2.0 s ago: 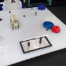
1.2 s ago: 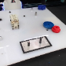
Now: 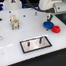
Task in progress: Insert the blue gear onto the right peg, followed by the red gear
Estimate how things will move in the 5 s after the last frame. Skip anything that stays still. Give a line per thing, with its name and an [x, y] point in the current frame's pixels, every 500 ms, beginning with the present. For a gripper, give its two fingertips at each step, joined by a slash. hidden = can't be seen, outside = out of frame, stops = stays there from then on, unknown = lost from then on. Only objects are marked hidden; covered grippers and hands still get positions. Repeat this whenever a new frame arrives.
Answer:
blue gear: [49, 25] [49, 25] [49, 25] [49, 25] [49, 25] [49, 25] [50, 25] [50, 25] [52, 23] [52, 22] [50, 23]
robot gripper: [49, 21]/[64, 19] [47, 23]/[63, 21] [45, 24]/[60, 21] [43, 24]/[57, 22] [42, 25]/[57, 23] [42, 26]/[57, 24] [43, 26]/[56, 25] [44, 26]/[55, 24] [46, 25]/[57, 23] [45, 24]/[57, 22] [43, 25]/[56, 23]

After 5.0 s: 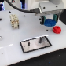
blue gear: [50, 23] [48, 26] [46, 31] [43, 36] [41, 38] [41, 39] [41, 41] [41, 41] [41, 42] stops
robot gripper: [43, 25]/[56, 23] [40, 29]/[54, 26] [38, 34]/[53, 31] [35, 39]/[50, 36] [34, 41]/[48, 38] [33, 41]/[48, 39] [33, 42]/[48, 40] [33, 43]/[48, 41] [31, 43]/[49, 40] [31, 41]/[52, 38] [34, 31]/[54, 28]

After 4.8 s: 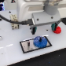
robot gripper: [33, 34]/[54, 31] [35, 27]/[54, 23] [37, 26]/[56, 22] [40, 25]/[57, 21] [41, 25]/[58, 21] [43, 27]/[60, 23] [46, 28]/[63, 25] [47, 30]/[63, 27] [47, 32]/[62, 29] [47, 33]/[62, 29] [48, 32]/[61, 30]

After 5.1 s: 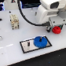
red gear: [57, 30] [57, 30] [59, 27] [54, 30] [48, 32] [44, 35] [43, 37] [42, 37] [42, 37] [42, 37] [41, 37]
robot gripper: [49, 32]/[61, 30] [51, 31]/[60, 29] [53, 29]/[62, 27] [47, 31]/[57, 29] [42, 33]/[53, 31] [37, 36]/[48, 34] [36, 38]/[47, 36] [36, 38]/[47, 35] [35, 38]/[46, 36] [35, 37]/[46, 35] [34, 38]/[46, 36]

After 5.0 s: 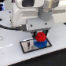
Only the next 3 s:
red gear: [41, 37] [42, 36] [42, 36] [41, 37] [41, 37] [41, 38] [41, 40]
robot gripper: [34, 38]/[46, 36] [35, 37]/[47, 35] [35, 37]/[46, 35] [35, 38]/[46, 36] [35, 38]/[46, 36] [35, 39]/[46, 37] [33, 39]/[47, 36]

